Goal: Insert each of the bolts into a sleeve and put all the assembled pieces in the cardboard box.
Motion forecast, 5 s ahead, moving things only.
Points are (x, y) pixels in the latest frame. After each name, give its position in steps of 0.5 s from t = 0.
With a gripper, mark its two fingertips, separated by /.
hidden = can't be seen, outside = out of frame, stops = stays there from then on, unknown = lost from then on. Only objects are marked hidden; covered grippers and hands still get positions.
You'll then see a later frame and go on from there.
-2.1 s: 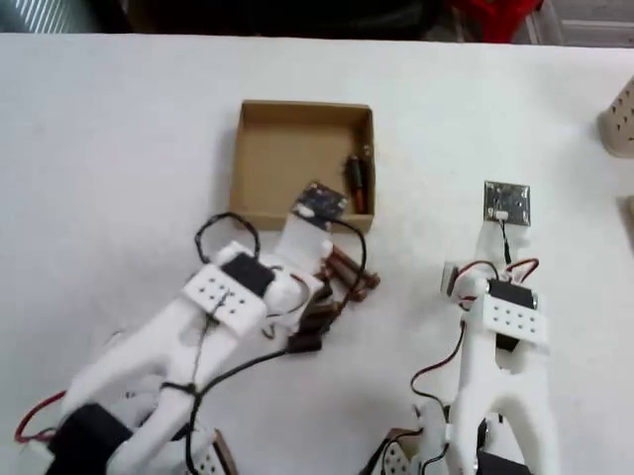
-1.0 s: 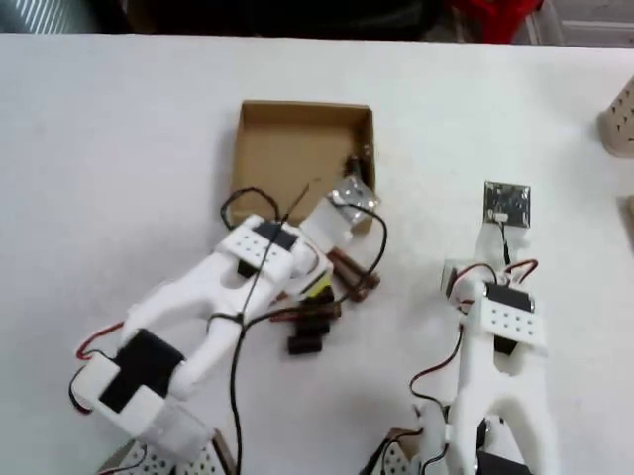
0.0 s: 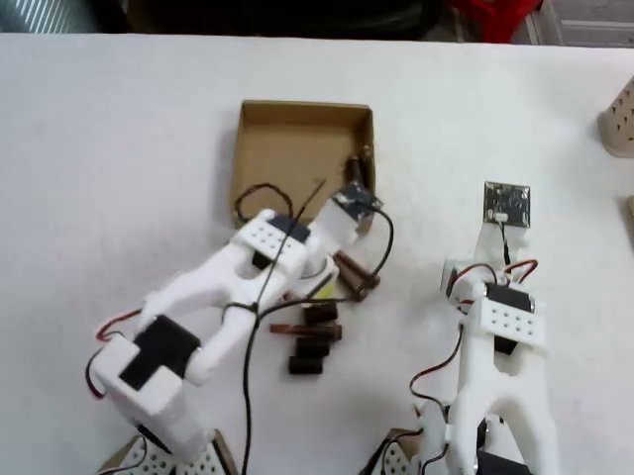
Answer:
rusty bolt: (310, 282) (310, 288) (310, 291) hidden hidden hidden hidden hidden hidden (179, 171) (238, 171)
black sleeve: hidden hidden hidden hidden (377, 271) (295, 245) (273, 230) (265, 228) stops
left gripper: (303, 273)/(326, 292) (313, 274)/(329, 289) (302, 268)/(314, 279) (260, 249)/(273, 255) (194, 251)/(208, 254) (164, 248)/(178, 248) (164, 246)/(179, 246) (164, 244)/(179, 243) (169, 207)/(184, 204) (175, 172)/(191, 166) (233, 173)/(251, 167)
right gripper: (460, 279)/(479, 281) (460, 279)/(479, 281) (453, 280)/(473, 282) (436, 284)/(456, 283) (369, 275)/(388, 267) (284, 251)/(305, 240) (262, 233)/(283, 221) (254, 230)/(274, 219) stops

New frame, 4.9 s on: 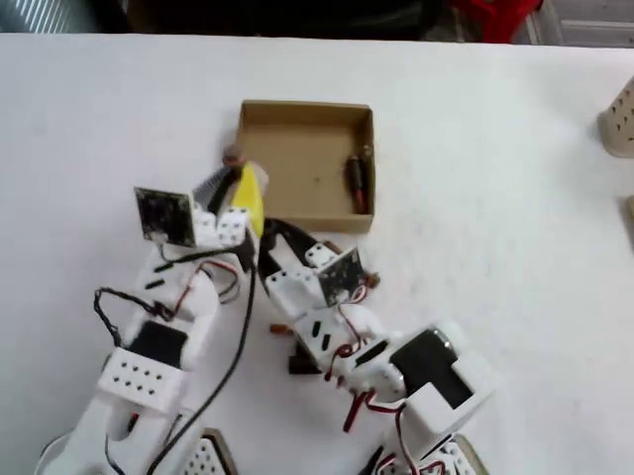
rusty bolt: (234, 167) (253, 186) (254, 193) (256, 201) (260, 208) (274, 229) (272, 230) (272, 231) (286, 221) (320, 203) (336, 183)
black sleeve: (266, 231) hidden hidden hidden hidden (272, 234) (271, 231) (271, 231) (285, 220) (319, 198) (335, 174)
left gripper: (230, 169)/(248, 163) (248, 186)/(266, 182) (248, 193)/(266, 190) (252, 204)/(267, 202) (256, 209)/(271, 208) (263, 233)/(299, 234) (209, 202)/(266, 205) (157, 195)/(198, 186) (137, 235)/(154, 231) (151, 268)/(165, 268) (155, 277)/(169, 277)
right gripper: (255, 233)/(275, 221) (256, 234)/(276, 223) (254, 237)/(275, 227) (257, 237)/(278, 228) (260, 237)/(281, 228) (262, 235)/(283, 223) (260, 233)/(282, 222) (261, 233)/(282, 222) (274, 221)/(297, 212) (307, 200)/(331, 193) (323, 176)/(345, 170)

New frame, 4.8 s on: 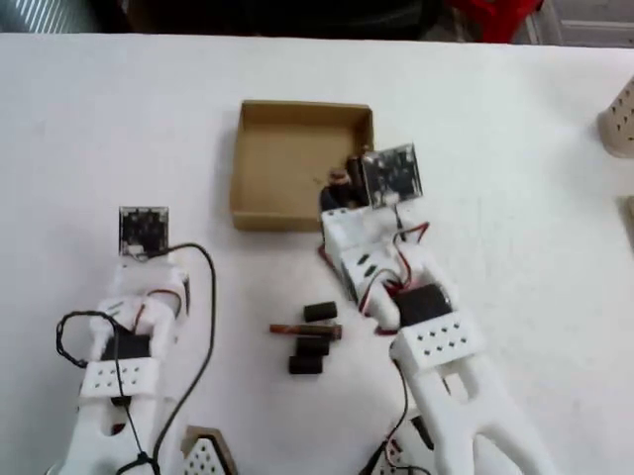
rusty bolt: (340, 198) (332, 162) (334, 167) (338, 181) (340, 183) (341, 184) hidden (341, 184) stops
black sleeve: (339, 190) (328, 150) hidden hidden hidden (339, 172) hidden (339, 172) stops
right gripper: (326, 192)/(350, 185) (318, 153)/(339, 147) (321, 158)/(341, 152) (326, 172)/(346, 167) (325, 174)/(350, 167) (330, 176)/(354, 164) (350, 246)/(373, 233) (322, 333)/(336, 308) (318, 332)/(325, 304) (314, 331)/(316, 300) (316, 327)/(314, 298)

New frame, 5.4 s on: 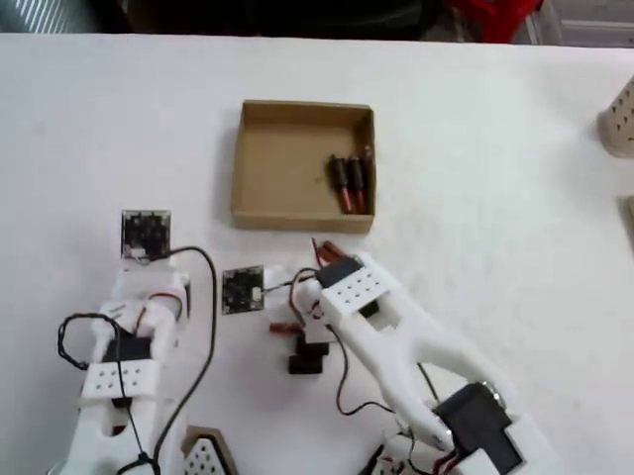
black sleeve: (312, 346) (312, 346) (312, 346) (312, 346) (312, 346) (312, 346) (312, 346) (312, 350) (312, 362) stops
black sleeve: (305, 365) (305, 365) (305, 365) (305, 365) (305, 365) (305, 365) (305, 365) (305, 368) (305, 379) stops
left gripper: (156, 280)/(169, 280) (156, 280)/(169, 280) (156, 280)/(169, 280) (162, 287)/(176, 288) (170, 295)/(185, 297) (231, 306)/(245, 319) (288, 313)/(304, 336) (302, 311)/(315, 339) (311, 323)/(319, 354) (313, 319)/(320, 341) (312, 313)/(319, 327)
right gripper: (318, 326)/(314, 298) (318, 311)/(315, 287) (317, 297)/(316, 276) (369, 299)/(378, 286) (435, 305)/(455, 300) (464, 324)/(483, 322) (465, 330)/(484, 327) stops

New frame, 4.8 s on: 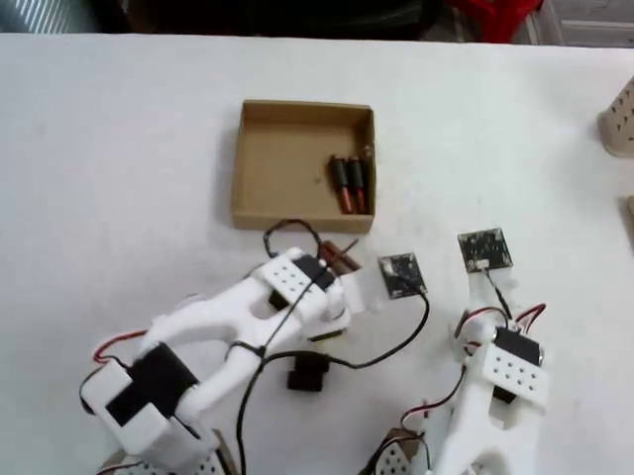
rusty bolt: hidden hidden (227, 247) hidden hidden hidden hidden (189, 199) (208, 196) (245, 211) (245, 211)
black sleeve: hidden hidden hidden hidden hidden (288, 224) (279, 235) (265, 254) (261, 259) hidden hidden
left gripper: (314, 317)/(320, 332) (310, 307)/(318, 320) (223, 235)/(238, 238) (211, 229)/(226, 230) (200, 223)/(215, 222) (190, 218)/(206, 216) (188, 209)/(204, 207) (184, 189)/(199, 186) (203, 190)/(220, 186) (240, 204)/(258, 201) (240, 205)/(258, 202)
right gripper: (461, 332)/(480, 328) (461, 332)/(480, 328) (454, 326)/(474, 326) (389, 289)/(410, 285) (325, 253)/(346, 244) (273, 222)/(296, 209) (267, 232)/(290, 223) (253, 254)/(274, 242) (249, 258)/(270, 247) stops

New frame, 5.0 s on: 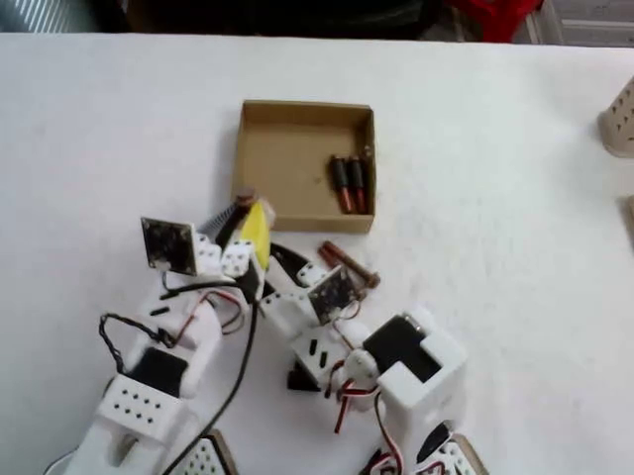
rusty bolt: (245, 211) (245, 220) (250, 230) (255, 246) (258, 254) (258, 255) (265, 251) (290, 249) (323, 210) (324, 175) (320, 166)
black sleeve: hidden hidden hidden (258, 257) (258, 258) (258, 258) (263, 253) (288, 248) (321, 200) (323, 166) hidden
left gripper: (240, 205)/(258, 202) (240, 217)/(258, 214) (244, 230)/(267, 229) (240, 240)/(288, 248) (213, 228)/(269, 236) (164, 196)/(189, 191) (138, 269)/(154, 267) (145, 278)/(160, 276) (158, 289)/(173, 290) (160, 300)/(175, 301) (160, 301)/(175, 302)
right gripper: (248, 257)/(269, 245) (248, 257)/(269, 246) (248, 257)/(269, 246) (248, 257)/(269, 246) (247, 257)/(269, 246) (247, 257)/(268, 245) (254, 252)/(276, 240) (277, 243)/(300, 233) (309, 202)/(332, 195) (311, 165)/(331, 158) (306, 158)/(326, 150)

